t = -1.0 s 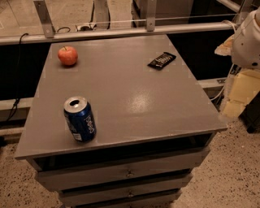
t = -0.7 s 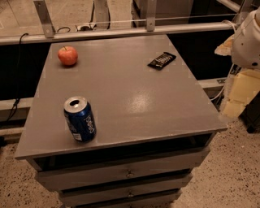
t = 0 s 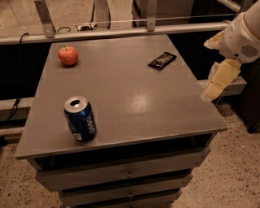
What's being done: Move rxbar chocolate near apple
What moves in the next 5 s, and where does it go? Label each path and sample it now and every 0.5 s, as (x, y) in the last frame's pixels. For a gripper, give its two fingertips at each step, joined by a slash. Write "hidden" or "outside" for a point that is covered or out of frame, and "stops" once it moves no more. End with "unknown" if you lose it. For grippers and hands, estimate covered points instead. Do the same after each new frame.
black chocolate RXBAR: (162, 61) (162, 61) (162, 61) (162, 61) (162, 61) (162, 61) (161, 60) (159, 55) (157, 40) (155, 41) (136, 40)
robot gripper with yellow fingers: (205, 98)/(205, 44) (184, 82)/(191, 38) (170, 74)/(182, 37) (160, 70)/(176, 39) (149, 66)/(171, 41) (149, 67)/(170, 44) (152, 65)/(165, 51) (154, 57)/(159, 50) (153, 42)/(159, 34) (151, 43)/(157, 35) (133, 44)/(139, 34)

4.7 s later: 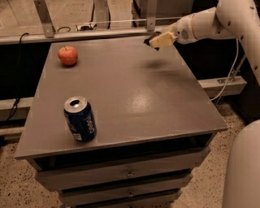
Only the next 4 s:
black chocolate RXBAR: (155, 41) (127, 40) (107, 45) (90, 51) (81, 55) (80, 58) (80, 61) (81, 64) (82, 67)
robot gripper with yellow fingers: (151, 43)/(157, 35) (124, 44)/(129, 34) (104, 48)/(109, 38) (87, 55)/(92, 44) (78, 60)/(83, 48) (77, 62)/(83, 49) (85, 62)/(95, 44) (98, 61)/(113, 36) (110, 59)/(131, 28)

